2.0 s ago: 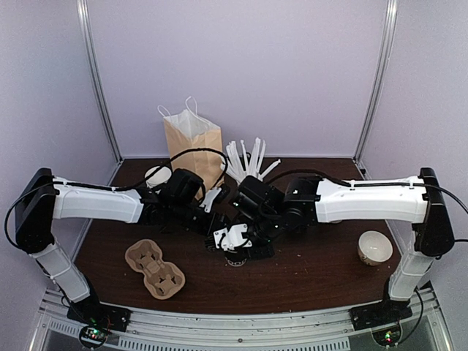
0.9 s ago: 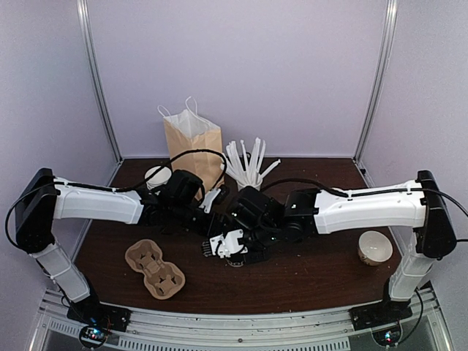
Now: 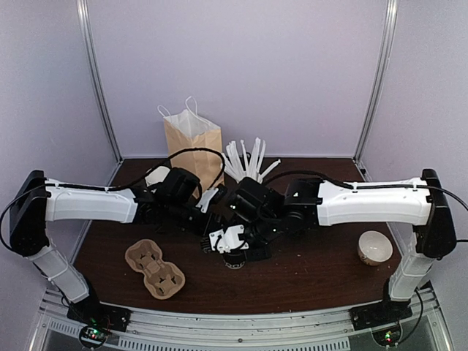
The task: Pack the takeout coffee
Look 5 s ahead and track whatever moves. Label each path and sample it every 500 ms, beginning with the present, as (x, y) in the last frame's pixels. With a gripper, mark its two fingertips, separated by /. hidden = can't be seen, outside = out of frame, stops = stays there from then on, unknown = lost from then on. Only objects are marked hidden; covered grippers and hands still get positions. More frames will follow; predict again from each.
robot's left gripper: (223, 232)/(234, 235) (210, 218)/(223, 222) (203, 248)/(214, 247) (211, 247)/(222, 244) (213, 250)/(223, 247) (215, 251)/(225, 248) (215, 251)/(225, 248) (216, 250)/(225, 248) (217, 254)/(227, 253) (213, 240)/(227, 242) (196, 188)/(216, 200)
robot's right gripper: (235, 250)/(235, 248) (250, 233)/(250, 225) (255, 221)/(258, 216) (252, 224)/(256, 222) (248, 227)/(252, 225) (247, 230)/(251, 229) (247, 224)/(252, 225) (246, 227)/(250, 227) (245, 228)/(250, 228) (247, 222)/(253, 221) (263, 197)/(268, 187)

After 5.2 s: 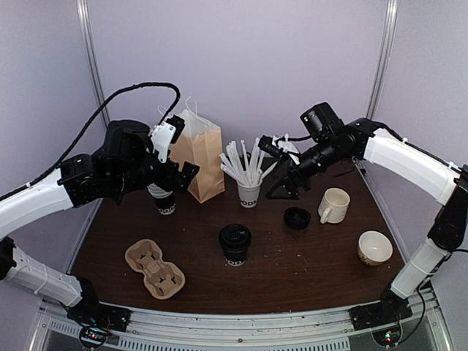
black lidded coffee cup: (235, 244) (235, 244) (235, 244) (234, 245) (234, 246) (237, 246) (300, 224) (364, 201) (378, 200) (376, 206) (375, 208)
robot's left gripper: (169, 154)/(198, 170) (139, 155)/(169, 168) (132, 155)/(164, 167) (133, 156)/(164, 169) (134, 157)/(164, 170) (134, 158)/(164, 172) (133, 156)/(163, 170) (133, 156)/(163, 170) (134, 156)/(164, 170) (134, 156)/(164, 171) (140, 146)/(170, 159)
robot's right gripper: (267, 197)/(270, 178) (243, 229)/(243, 203) (240, 245)/(237, 218) (239, 247)/(236, 225) (236, 247)/(234, 226) (240, 245)/(239, 225) (302, 214)/(307, 198) (371, 183)/(384, 177) (374, 191)/(388, 188) (370, 197)/(385, 193) (372, 189)/(390, 185)

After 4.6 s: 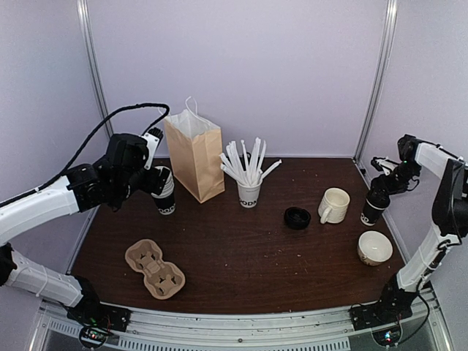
brown paper bag: (195, 156) (195, 156) (195, 156) (195, 156) (194, 156) (191, 146) (187, 99) (229, 114) (255, 209) (261, 233) (265, 233)
robot's left gripper: (135, 157)/(164, 171) (137, 133)/(166, 141) (155, 123)/(175, 120) (167, 124)/(184, 118) (171, 130)/(179, 128) (175, 120)/(175, 120) (168, 65)/(169, 65) (209, 69)/(209, 69) (250, 153)/(250, 154) (268, 202)/(268, 202) (270, 191)/(270, 191)
robot's right gripper: (370, 198)/(386, 193) (372, 187)/(390, 183) (364, 177)/(382, 172) (359, 181)/(376, 177) (358, 182)/(375, 178) (357, 183)/(374, 179) stops

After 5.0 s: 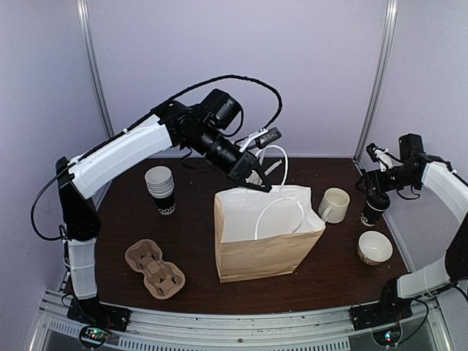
brown paper bag: (265, 233) (268, 230) (267, 228) (265, 227) stops
cardboard cup carrier: (155, 269) (155, 269) (155, 269) (155, 269) (155, 269) (155, 269) (156, 267) (156, 260) (161, 257) (165, 254) (165, 254)
robot's left gripper: (269, 190)/(269, 190) (270, 185)/(273, 186) (237, 166)/(249, 175) (166, 228)/(169, 231) (170, 273)/(170, 273) (176, 280)/(176, 281) (182, 277)/(182, 278) (181, 257)/(181, 257) (184, 240)/(184, 240) (165, 225)/(180, 236) (161, 252)/(169, 263)

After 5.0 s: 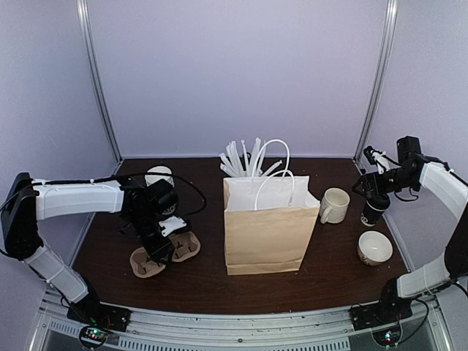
brown paper bag: (268, 224) (268, 224) (268, 224) (268, 224) (268, 224) (268, 224) (268, 224) (270, 223) (275, 226) (278, 231) (282, 236)
cardboard cup carrier: (165, 254) (165, 254) (165, 254) (164, 254) (163, 238) (164, 192) (171, 168) (205, 157) (250, 153) (290, 184) (302, 192)
robot's left gripper: (161, 253)/(169, 263) (162, 249)/(168, 257) (164, 246)/(171, 256) (163, 248)/(169, 256) (162, 238)/(167, 245) (160, 179)/(165, 186) (167, 164)/(172, 171) (193, 145)/(196, 152) (241, 148)/(243, 160) (288, 188)/(288, 205) (292, 191)/(291, 208)
robot's right gripper: (353, 189)/(369, 185) (353, 189)/(369, 185) (353, 189)/(369, 185) (353, 189)/(369, 185) (352, 189)/(368, 185) (325, 147)/(334, 138) (280, 167)/(282, 158) (277, 151)/(277, 151) (285, 163)/(285, 163) (290, 173)/(290, 173) (294, 175)/(294, 175)

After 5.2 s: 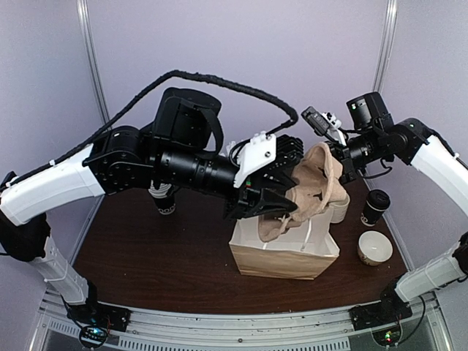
brown paper bag: (284, 238) (284, 238) (285, 238) (284, 237) (285, 231) (291, 227) (290, 227) (288, 226) (286, 224) (284, 222) (282, 222)
cardboard cup carrier: (303, 192) (302, 177) (305, 174) (300, 181) (294, 197) (292, 213) (293, 213) (293, 206) (289, 199) (282, 186) (284, 193)
robot's left gripper: (294, 189)/(294, 207) (289, 171)/(291, 189) (288, 160)/(291, 178) (290, 174)/(293, 191) (280, 196)/(282, 212) (286, 212)/(288, 226) (285, 206)/(288, 220) (283, 203)/(287, 216) (281, 193)/(285, 206) (272, 180)/(278, 191) (275, 190)/(280, 201)
robot's right gripper: (295, 177)/(295, 177) (296, 178)/(296, 178) (296, 177)/(296, 177) (295, 177)/(295, 177) (292, 170)/(292, 170) (293, 170)/(292, 169) (323, 136)/(321, 132) (347, 212)/(338, 196) (328, 228)/(319, 213) (318, 222)/(315, 216) (324, 232)/(320, 226)

